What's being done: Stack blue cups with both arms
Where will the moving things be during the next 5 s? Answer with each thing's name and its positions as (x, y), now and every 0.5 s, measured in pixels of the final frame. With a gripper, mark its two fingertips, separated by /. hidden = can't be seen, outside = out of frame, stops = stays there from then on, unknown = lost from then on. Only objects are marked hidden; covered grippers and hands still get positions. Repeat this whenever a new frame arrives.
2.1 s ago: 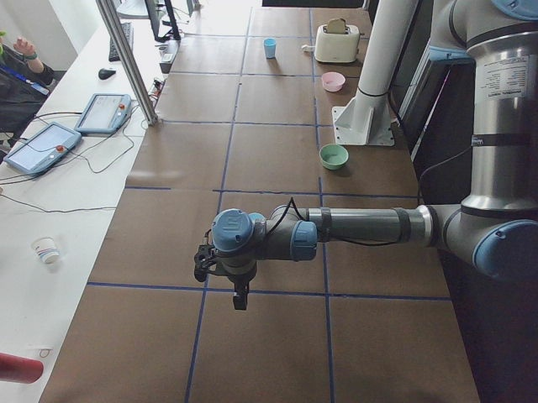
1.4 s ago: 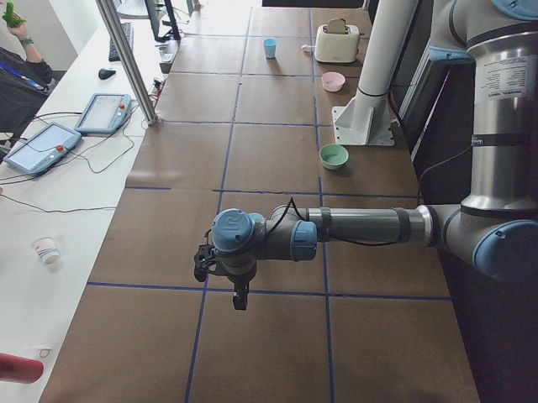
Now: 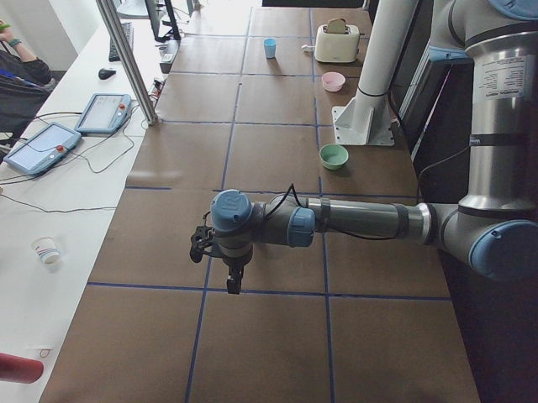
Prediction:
light blue cup: hidden hidden (256, 228) (256, 228) (256, 228) (256, 222) (254, 207) (253, 155) (268, 122) (276, 109) (275, 112)
robot's left gripper: (238, 288)/(243, 258) (243, 242)/(246, 217) (248, 242)/(248, 218) (254, 243)/(254, 220) (258, 247)/(257, 225) (257, 239)/(257, 230) (255, 218)/(255, 217) (255, 159)/(254, 158) (275, 120)/(275, 120) (280, 112)/(280, 111) (276, 116)/(276, 116)

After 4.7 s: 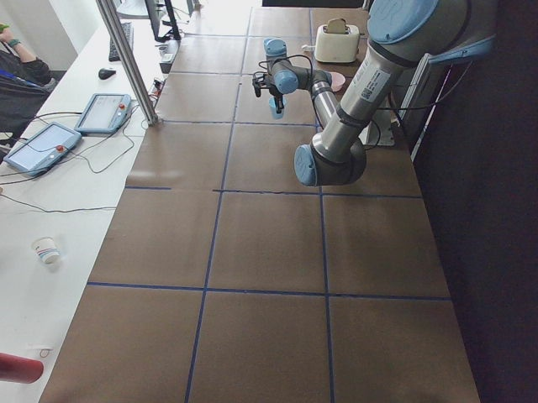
light blue cup: (277, 107) (274, 115) stops
robot's left gripper: (279, 113)/(279, 112) (275, 118)/(275, 118) (275, 121)/(274, 114) (274, 119)/(271, 104) (272, 116)/(272, 100) (269, 123)/(270, 106) (260, 140)/(262, 122) (256, 154)/(260, 135) stops
robot's right gripper: outside outside outside outside outside (263, 8)/(264, 3) (262, 27)/(263, 21) (263, 37)/(264, 31) (267, 42)/(268, 36) (270, 46)/(270, 40) (270, 46)/(270, 46)

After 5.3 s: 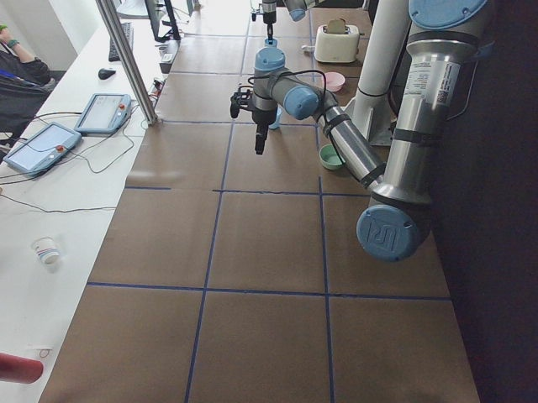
light blue cup: (271, 48) (267, 56) (263, 65) (264, 75) (269, 88) (274, 101) (274, 109) (273, 114) stops
robot's left gripper: (260, 154)/(263, 135) (260, 156)/(263, 137) (260, 172)/(265, 154) (245, 202)/(253, 183) (238, 219)/(248, 199) (238, 224)/(249, 204) (238, 224)/(248, 204) (238, 224)/(249, 204) (238, 225)/(248, 205) (236, 239)/(247, 216) (233, 285)/(243, 256)
robot's right gripper: (270, 46)/(270, 46) (260, 40)/(260, 40) (255, 51)/(255, 51) (267, 77)/(267, 77) (273, 91)/(273, 91) (274, 96)/(274, 96) (274, 98)/(275, 94) (271, 94)/(273, 85) (258, 67)/(260, 59) (249, 32)/(249, 24) (253, 9)/(251, 2)

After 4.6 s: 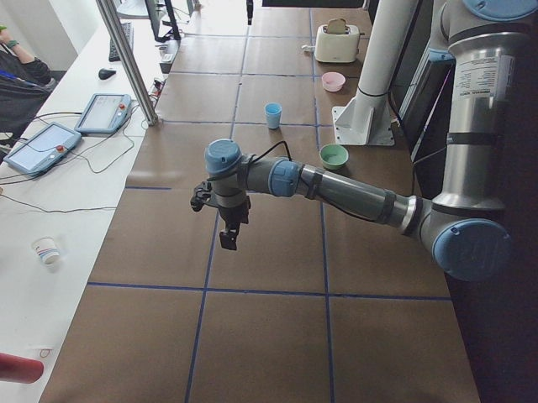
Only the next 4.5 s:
robot's left gripper: (235, 246)/(246, 222) (234, 289)/(244, 260) (247, 304)/(256, 274) (247, 308)/(255, 277) (245, 307)/(253, 276) stops
robot's right gripper: (249, 26)/(248, 18) (255, 7)/(253, 1) (261, 3)/outside (265, 0)/outside (268, 2)/outside outside stops

